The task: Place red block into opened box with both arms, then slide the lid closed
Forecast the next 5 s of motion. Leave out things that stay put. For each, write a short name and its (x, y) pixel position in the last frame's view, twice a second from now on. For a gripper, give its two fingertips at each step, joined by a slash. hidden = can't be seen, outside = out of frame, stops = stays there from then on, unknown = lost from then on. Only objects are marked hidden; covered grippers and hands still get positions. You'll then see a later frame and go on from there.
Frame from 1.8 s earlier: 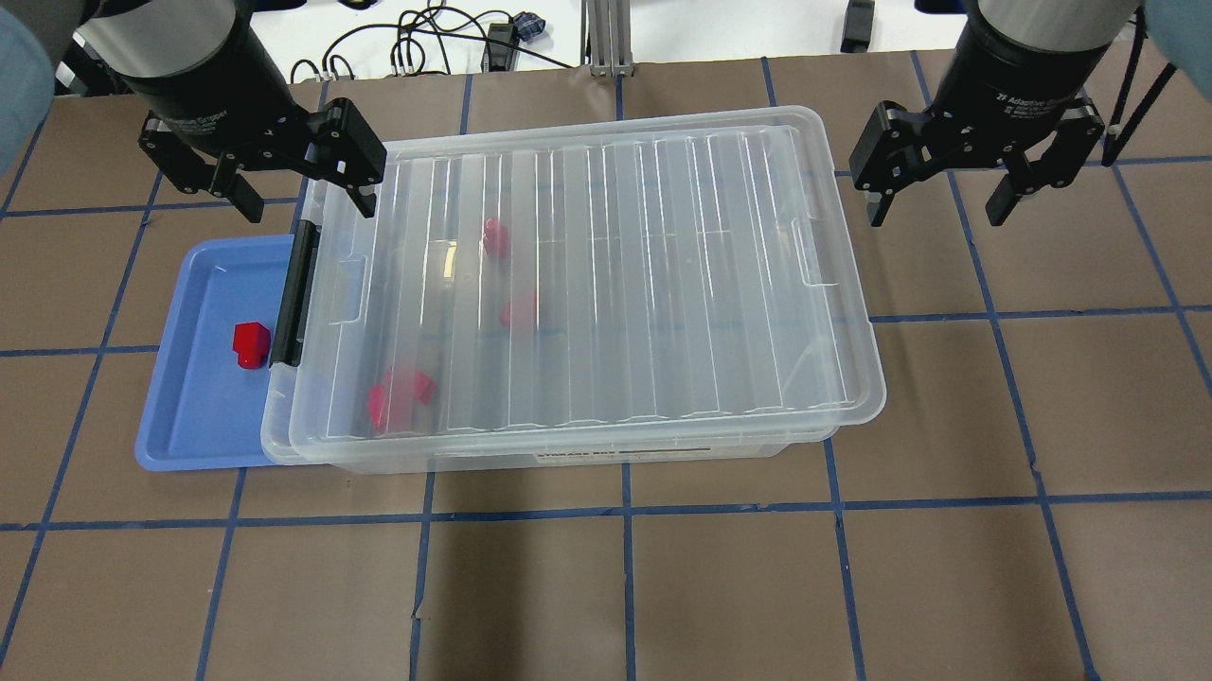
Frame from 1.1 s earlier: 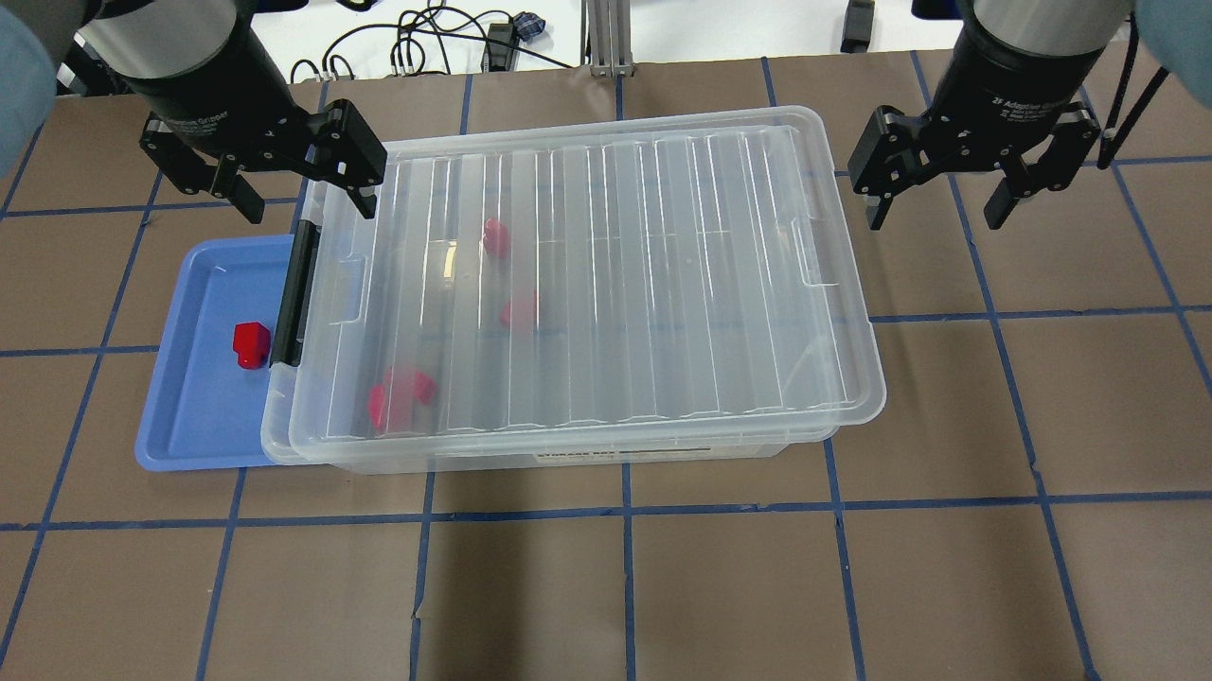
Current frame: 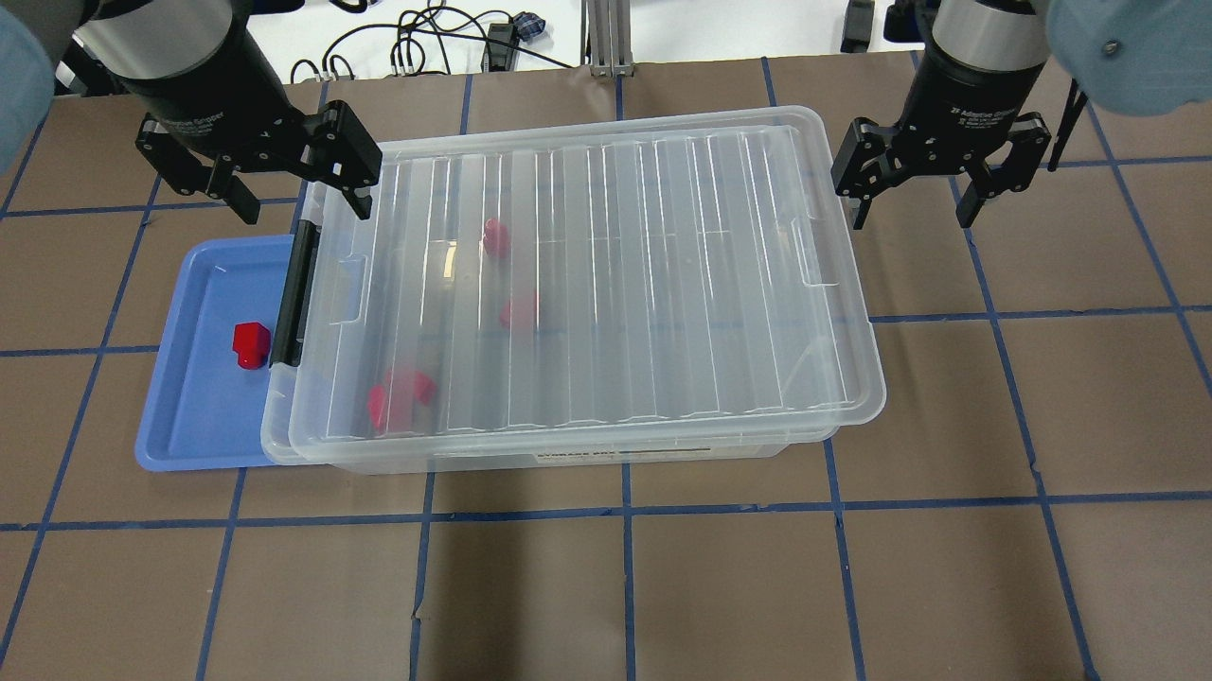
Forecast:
clear plastic lid: (579, 280) (579, 280) (579, 280) (579, 280) (579, 280) (585, 278) (612, 277) (644, 275) (674, 273) (702, 272) (728, 270)
robot's left gripper: (260, 215)/(362, 210) (250, 213)/(352, 208) (203, 210)/(300, 207) (164, 230)/(252, 232) (163, 279)/(240, 280) (152, 296)/(224, 298) (167, 311)/(232, 310) (176, 323)/(237, 321) (198, 340)/(258, 332) (211, 344)/(270, 335) (226, 347)/(277, 337)
robot's right gripper: (859, 223)/(957, 222) (843, 212)/(933, 211) (830, 226)/(915, 225) (826, 238)/(907, 236) (830, 241)/(911, 239) (834, 239)/(915, 237) (863, 230)/(946, 228) (891, 222)/(973, 214) (924, 216)/(1007, 206) (950, 214)/(1033, 201) (982, 211)/(1067, 194)

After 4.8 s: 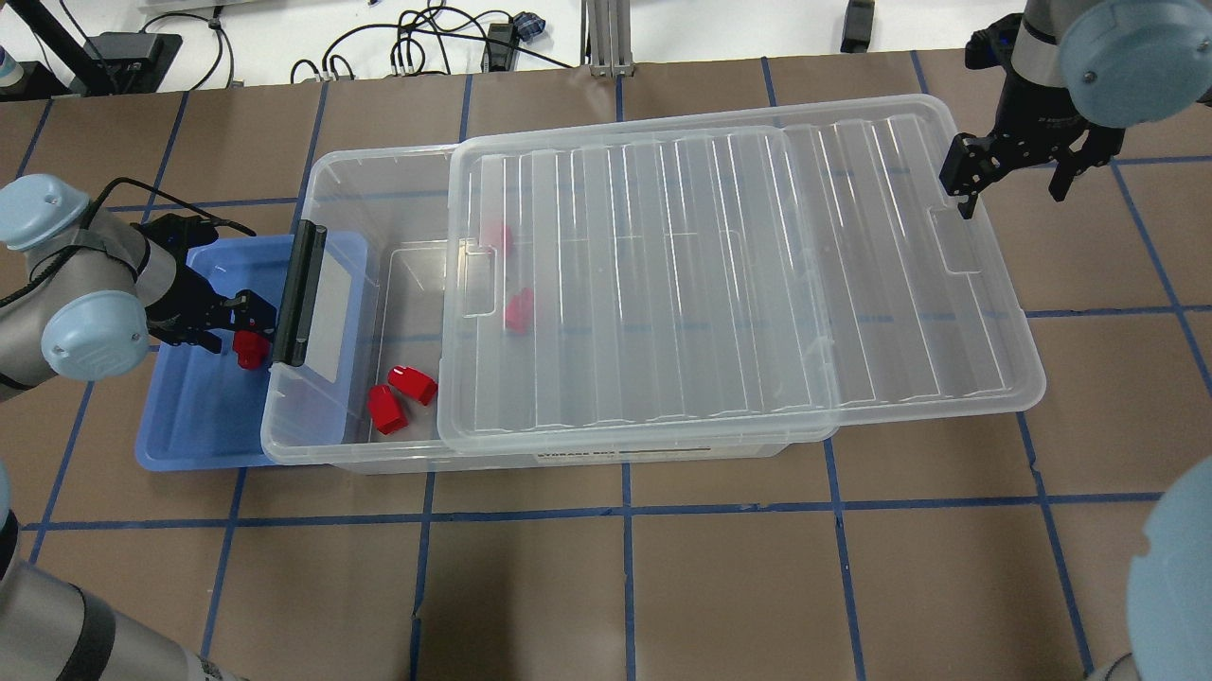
red block: (250, 344) (220, 311) (190, 277) (193, 253) (302, 256) (384, 267) (405, 293) (417, 317) (436, 330) stops
clear plastic lid: (722, 270) (740, 269) (759, 268) (773, 267) stops
robot's left gripper: (219, 346)/(275, 335) (242, 343)/(268, 338) (213, 316)/(237, 312) (184, 233)/(212, 228) (318, 240)/(349, 236) (382, 265)/(410, 263) (403, 292)/(428, 291) (412, 314)/(437, 312) (402, 305)/(448, 302) (365, 264)/(438, 259) (294, 239)/(384, 235)
robot's right gripper: (970, 211)/(1054, 195) (997, 209)/(1081, 190) (1015, 208)/(1099, 184) (1024, 205)/(1108, 181) (1032, 187)/(1123, 166) (1037, 187)/(1133, 168) (1040, 192)/(1137, 173) (1036, 199)/(1133, 181) stops

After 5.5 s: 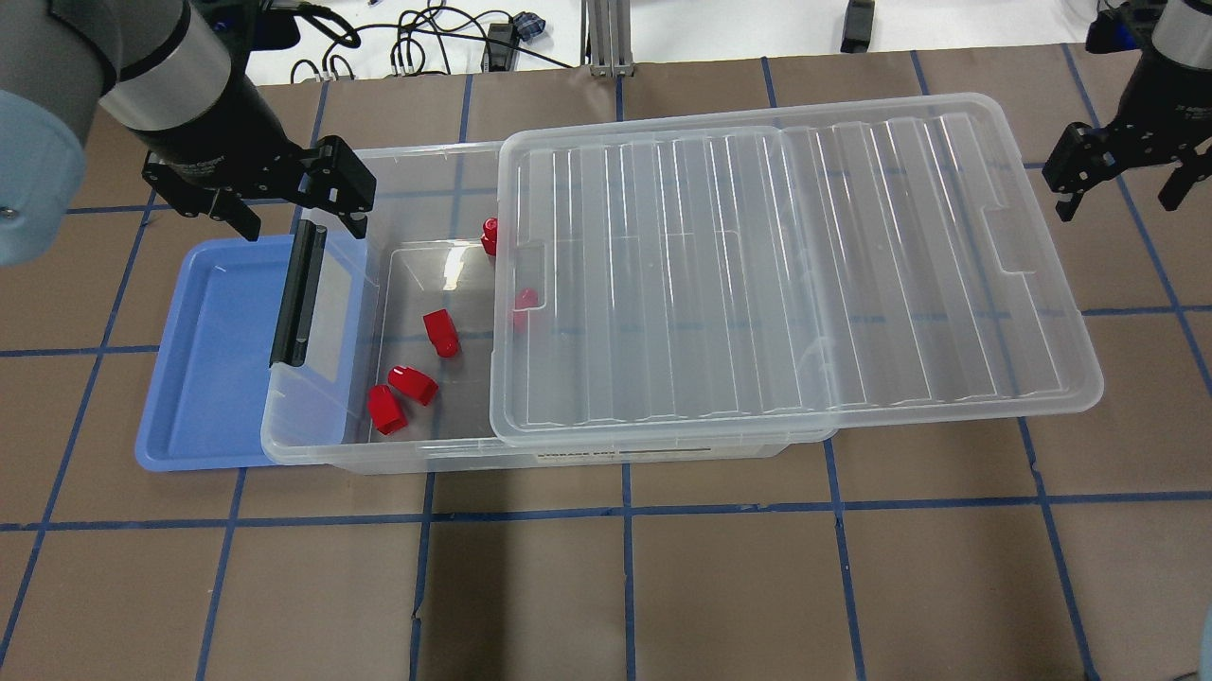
clear plastic lid: (773, 267) (773, 267) (770, 267) (734, 269) (695, 271) (639, 276) (605, 279) (585, 280) stops
robot's right gripper: (1065, 212)/(1160, 202) (1079, 226)/(1171, 220) (1064, 240)/(1153, 234) (1034, 240)/(1119, 238) (972, 236)/(1057, 236) (915, 236)/(999, 240) (879, 240)/(962, 243) (857, 239)/(938, 247) (851, 238)/(932, 247) (874, 199)/(963, 207) (891, 222)/(992, 232)

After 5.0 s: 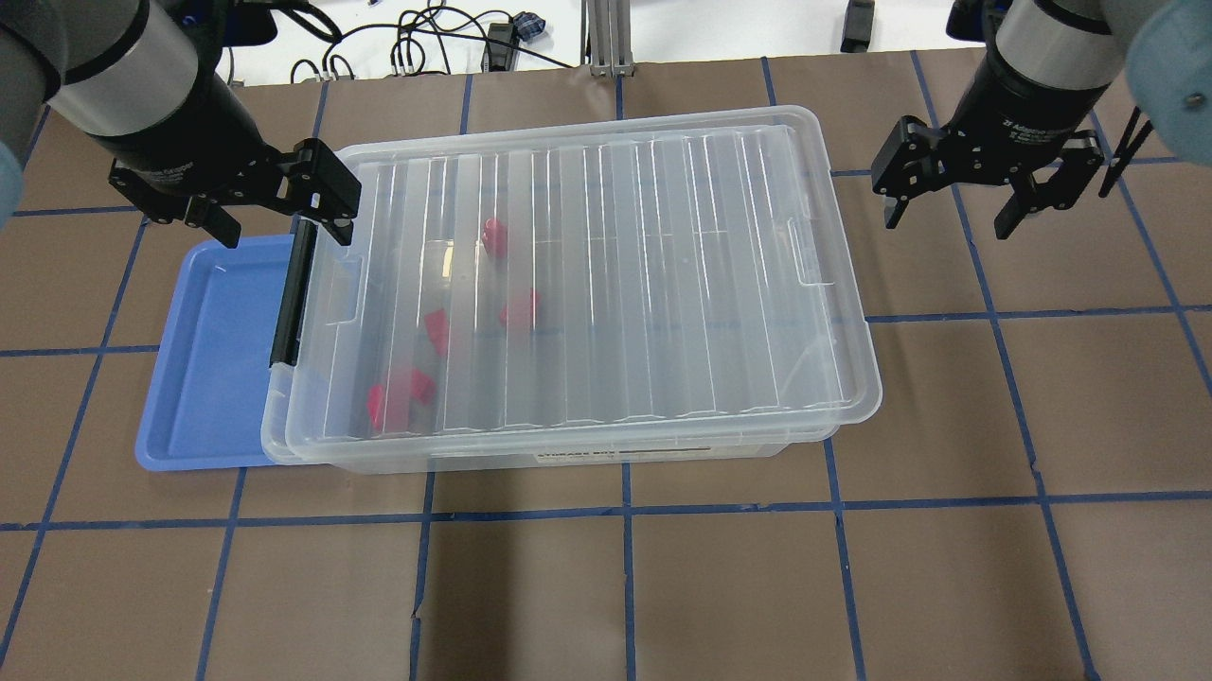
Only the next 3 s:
robot's left gripper: (241, 238)/(344, 235) (241, 236)/(344, 233) (232, 210)/(336, 207) (248, 225)/(349, 223) (264, 247)/(363, 245) (271, 241)/(372, 241) (266, 224)/(367, 224)
robot's right gripper: (891, 219)/(992, 229) (864, 243)/(967, 247) (863, 245)/(967, 248) (862, 243)/(966, 246) (863, 239)/(967, 242) stops

